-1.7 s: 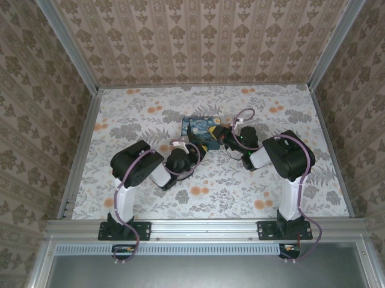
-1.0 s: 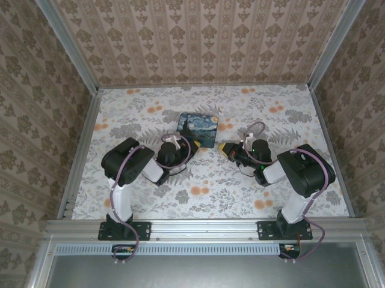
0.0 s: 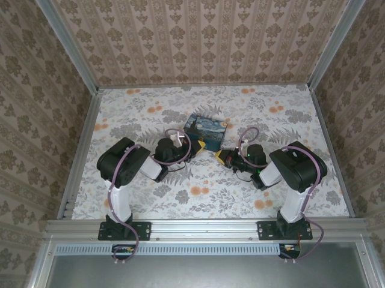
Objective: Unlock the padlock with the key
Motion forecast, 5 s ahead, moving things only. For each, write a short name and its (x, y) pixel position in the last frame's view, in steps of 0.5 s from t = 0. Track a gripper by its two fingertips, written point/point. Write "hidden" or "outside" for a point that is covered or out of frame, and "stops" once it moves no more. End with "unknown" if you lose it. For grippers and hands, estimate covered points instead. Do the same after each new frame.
small silver key: (214, 154) (212, 151) (211, 149) (210, 148) (210, 147) (210, 145) (211, 143) (211, 142) (210, 144) (210, 146) hidden
robot's right gripper: (216, 155)/(216, 155) (214, 152)/(214, 152) (213, 150)/(213, 150) (212, 149)/(212, 149) (212, 148)/(212, 148) (213, 145)/(213, 145) (212, 142)/(212, 142) (212, 143)/(212, 143) (210, 142)/(212, 147) (213, 148)/(219, 153) (209, 160)/(217, 158)

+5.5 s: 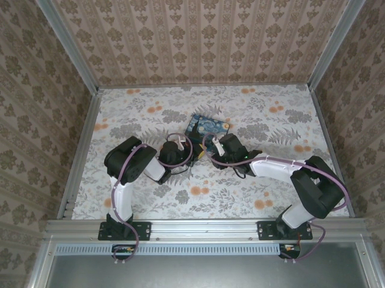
robot's right gripper: (214, 159)/(220, 155) (208, 157)/(213, 154) (209, 154)/(212, 152) (209, 153)/(210, 153) (208, 150)/(212, 150) (209, 147)/(213, 147) (209, 141)/(213, 141) (208, 140)/(212, 141) (206, 150)/(213, 148) (207, 162)/(214, 158) (210, 164)/(216, 159)

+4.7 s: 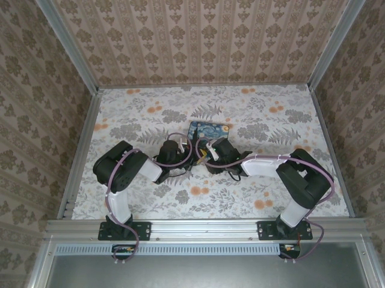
blue Starry Night tin box: (208, 139) (207, 139) (206, 137) (205, 137) (204, 137) (204, 135) (202, 132) stops
robot's left gripper: (205, 155)/(205, 155) (205, 155)/(205, 155) (204, 154)/(205, 154) (203, 153)/(203, 153) (203, 153)/(204, 153) (202, 155)/(204, 153) (200, 157)/(205, 151) (186, 139)/(195, 133) (171, 138)/(184, 134) stops
robot's right gripper: (209, 165)/(216, 161) (211, 162)/(216, 159) (209, 158)/(213, 155) (210, 156)/(210, 156) (208, 153)/(214, 153) (208, 149)/(215, 150) (209, 137)/(215, 139) (213, 148)/(219, 150) (211, 148)/(217, 149) (210, 148)/(214, 148) (208, 149)/(212, 149)

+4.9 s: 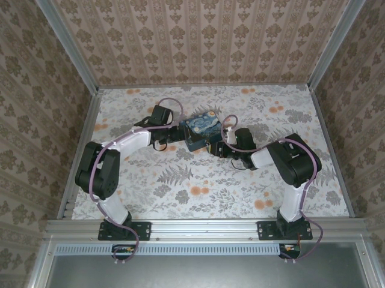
blue Starry Night tin box: (202, 131) (202, 131) (204, 130) (206, 129) (208, 128) (209, 126) (209, 125) (210, 124) (211, 123) (211, 126) (211, 131)
small blue padlock: (209, 148) (208, 148) (210, 146) (212, 144) (214, 143) (218, 138) (220, 136) (223, 134) (228, 133) (236, 139) (245, 152)
small silver key: (212, 154) (209, 154) (210, 153) (211, 151) (212, 149) (214, 144) (217, 142) (219, 141) (225, 139) (234, 144) (240, 156)
robot's left gripper: (172, 139)/(186, 135) (173, 139)/(187, 137) (175, 136)/(190, 135) (178, 135)/(194, 136) (181, 134)/(197, 135) (184, 134)/(199, 134) (186, 133)/(201, 134) (188, 133)/(202, 133) (190, 132)/(204, 133) (187, 133)/(203, 134) (174, 137)/(193, 137)
robot's right gripper: (209, 149)/(212, 149) (209, 150)/(209, 150) (210, 149)/(210, 150) (214, 147)/(214, 148) (216, 145)/(216, 145) (220, 139)/(220, 140) (224, 137)/(224, 137) (226, 136)/(226, 136) (232, 127)/(232, 127) (238, 140)/(238, 140) (244, 151)/(249, 155)

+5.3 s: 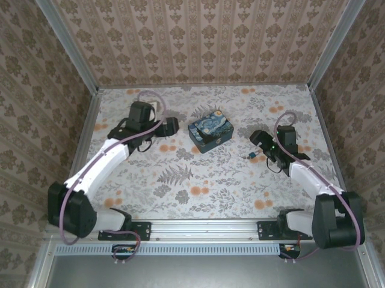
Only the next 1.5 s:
robot's left gripper: (155, 127)/(175, 124) (104, 131)/(127, 125) (107, 143)/(128, 140) (113, 140)/(133, 138)
robot's right gripper: (253, 137)/(265, 148) (270, 120)/(287, 133) (275, 125)/(295, 134) (267, 132)/(288, 137)

